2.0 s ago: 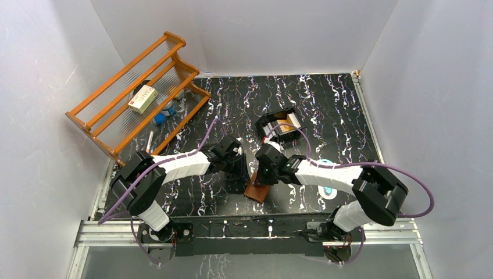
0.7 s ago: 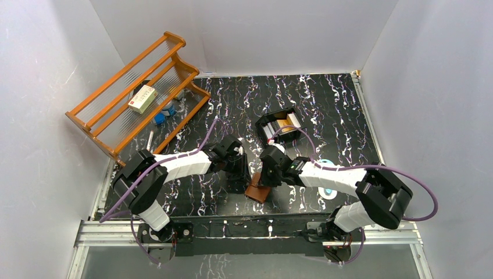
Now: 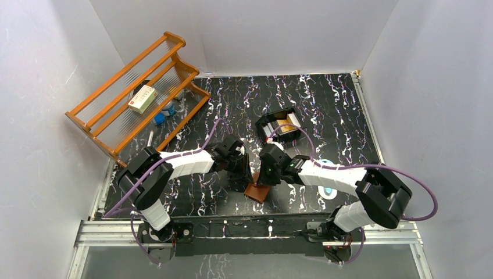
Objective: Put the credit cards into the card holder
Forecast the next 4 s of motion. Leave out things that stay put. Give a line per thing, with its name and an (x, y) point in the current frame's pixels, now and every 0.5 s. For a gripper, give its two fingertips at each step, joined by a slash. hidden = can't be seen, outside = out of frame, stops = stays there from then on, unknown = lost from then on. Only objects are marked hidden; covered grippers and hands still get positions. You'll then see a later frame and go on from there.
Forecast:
robot's left gripper: (249, 182)/(253, 182) (249, 182)/(252, 182) (249, 182)/(252, 181) (249, 182)/(252, 182) (249, 182)/(252, 182) (249, 182)/(253, 182) (249, 181)/(252, 181) (231, 145)/(248, 145) (207, 144)/(227, 145)
robot's right gripper: (258, 182)/(259, 183) (256, 182)/(258, 182) (257, 183)/(257, 183) (257, 183)/(258, 183) (258, 184)/(258, 184) (260, 186)/(260, 186) (259, 182)/(264, 182) (267, 151)/(286, 154) (286, 149)/(308, 153)

